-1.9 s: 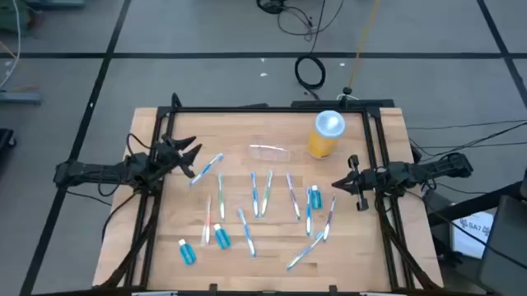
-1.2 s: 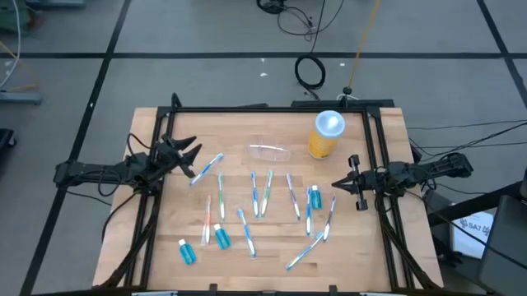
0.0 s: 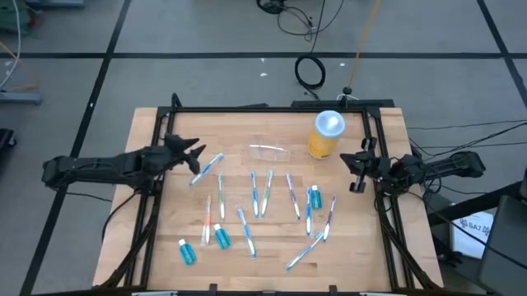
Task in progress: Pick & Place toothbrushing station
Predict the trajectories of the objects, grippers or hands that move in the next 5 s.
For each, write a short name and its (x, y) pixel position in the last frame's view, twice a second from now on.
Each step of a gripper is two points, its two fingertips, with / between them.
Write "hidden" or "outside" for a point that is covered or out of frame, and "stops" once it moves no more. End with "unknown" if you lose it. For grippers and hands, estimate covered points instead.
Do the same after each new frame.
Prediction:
blue and white toothbrush: (207, 169) (207, 170) (208, 171) (212, 165) (232, 138) (243, 130) (248, 134) (253, 137) stops
robot's left gripper: (201, 140)/(207, 146) (207, 153)/(214, 158) (212, 160)/(218, 164) (219, 159)/(220, 159) (239, 121)/(239, 121) (246, 119)/(246, 119) (257, 118)/(257, 119) (259, 128)/(260, 129) (255, 127)/(259, 129) (245, 126)/(252, 132) (232, 142)/(236, 150)
robot's right gripper: (340, 156)/(340, 155) (331, 148)/(331, 148) (330, 148)/(330, 148) (330, 148)/(330, 148) (330, 148)/(330, 148) (330, 147)/(330, 147) (329, 148)/(329, 148) (325, 152)/(325, 152) stops

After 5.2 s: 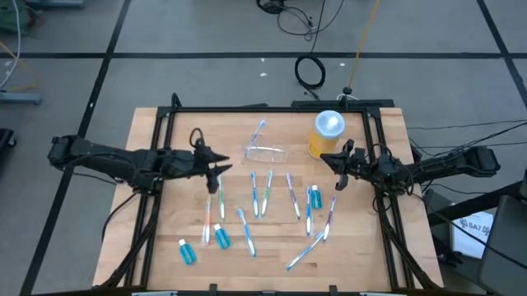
robot's left gripper: (230, 160)/(233, 166) (233, 171)/(235, 177) (218, 209)/(216, 216) (221, 223)/(218, 234) (219, 223)/(214, 234) (219, 218)/(214, 229) (221, 219)/(214, 228) (218, 221)/(213, 229) (215, 225)/(210, 234) (214, 225)/(211, 235) (221, 221)/(216, 230)
robot's right gripper: (321, 155)/(321, 155) (295, 170)/(295, 170) (286, 167)/(286, 166) (287, 153)/(287, 152) (288, 149)/(288, 149) (287, 149)/(288, 149) (287, 149)/(287, 149) (287, 154)/(287, 154) (286, 172)/(286, 171) (287, 177)/(287, 177) (286, 172)/(286, 172)

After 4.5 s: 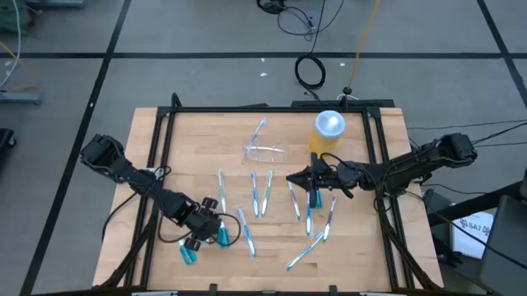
teal bottle with white cap: (223, 236) (224, 236) (224, 235) (224, 236) (224, 237) (224, 238) (232, 227) (240, 216) (248, 205) (254, 197) (259, 190)
robot's left gripper: (214, 225)/(211, 235) (221, 221)/(216, 230) (224, 221)/(216, 226) (225, 224)/(216, 228) (225, 226)/(217, 229) (225, 227)/(216, 230) (223, 227)/(218, 229) (230, 217)/(226, 220) (247, 191)/(244, 193) (254, 177)/(250, 178) (259, 176)/(255, 176)
robot's right gripper: (287, 177)/(287, 177) (286, 172)/(286, 172) (286, 173)/(286, 173) (286, 173)/(286, 173) (287, 174)/(287, 174) (287, 174)/(287, 174) (287, 174)/(287, 174) (286, 173)/(286, 173) (283, 178)/(284, 174) (265, 187)/(267, 178) (259, 188)/(261, 180)

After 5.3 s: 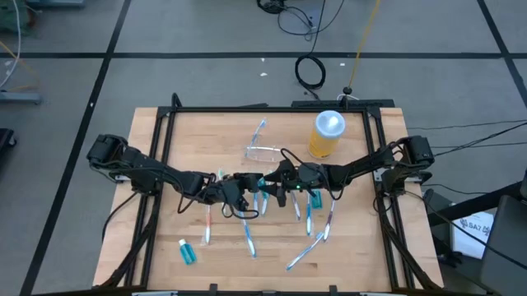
robot's left gripper: (262, 174)/(259, 174) (263, 173)/(259, 173) (265, 174)/(259, 175) (253, 166)/(250, 176) (250, 162)/(248, 176) (267, 172)/(266, 186) (270, 174)/(268, 188) (270, 175)/(268, 189) (270, 178)/(269, 187) (269, 178)/(269, 184) (267, 177)/(267, 183)
robot's right gripper: (259, 187)/(261, 179) (259, 184)/(260, 179) (259, 183)/(260, 180) (264, 183)/(265, 178) (268, 186)/(269, 181) (268, 186)/(269, 181) (267, 185)/(268, 180) (266, 185)/(267, 179) (266, 185)/(267, 179) (267, 185)/(267, 179) (279, 189)/(280, 178)

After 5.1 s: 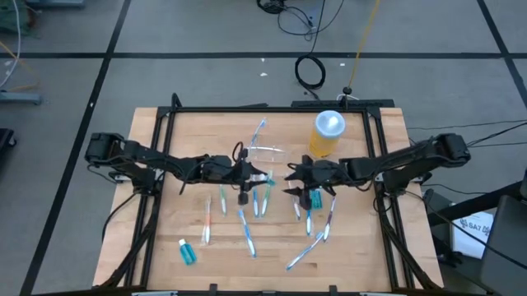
teal bottle with white cap: (268, 180) (265, 167) (262, 154) (259, 141) stops
robot's left gripper: (267, 173)/(268, 180) (262, 135)/(266, 141) (264, 141)/(266, 146) (262, 136)/(264, 141) (262, 139)/(264, 144) (261, 137)/(264, 143) (258, 131)/(264, 142) (254, 163)/(253, 176) (238, 164)/(240, 177) (236, 185)/(236, 198) (232, 181)/(231, 195)
robot's right gripper: (284, 191)/(285, 181) (286, 198)/(286, 188) (287, 194)/(287, 185) (287, 194)/(287, 185) (287, 194)/(287, 185) (287, 194)/(287, 185) (287, 194)/(287, 185) (285, 195)/(286, 186) (282, 194)/(283, 185) (281, 204)/(280, 194) (281, 207)/(282, 197)

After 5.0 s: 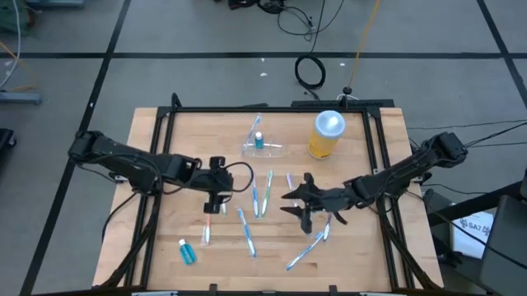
purple and white toothbrush: (293, 196) (293, 196) (295, 196) (296, 193) (274, 172) (266, 156) (270, 144) (274, 137) stops
teal bottle with white cap: hidden (315, 197) (316, 197) (325, 196) (329, 192) (330, 190) (331, 189) (331, 189) (331, 189) (331, 189) hidden
blue and white toothbrush: (309, 210) (309, 210) (309, 210) (321, 206) (322, 201) stops
purple and white toothbrush: (329, 219) (329, 219) (329, 219) (333, 220) (340, 217) stops
blue and white toothbrush: (305, 252) (305, 252) (305, 252) (314, 244) (318, 240) stops
robot's left gripper: (232, 181)/(231, 195) (243, 182)/(242, 195) (257, 162)/(257, 176) (226, 148)/(229, 160) (218, 163)/(219, 177) (213, 142)/(218, 156) (213, 143)/(218, 156) (213, 143)/(218, 156) (213, 143)/(218, 156) (215, 151)/(219, 164) (215, 157)/(220, 170)
robot's right gripper: (281, 207)/(282, 197) (286, 193)/(290, 186) (286, 189)/(291, 183) (287, 191)/(287, 190) (263, 182)/(263, 182) (264, 130)/(265, 130) (266, 122)/(266, 121) (267, 131)/(268, 130) (266, 136)/(273, 131) (268, 154)/(276, 145) (286, 187)/(291, 178)

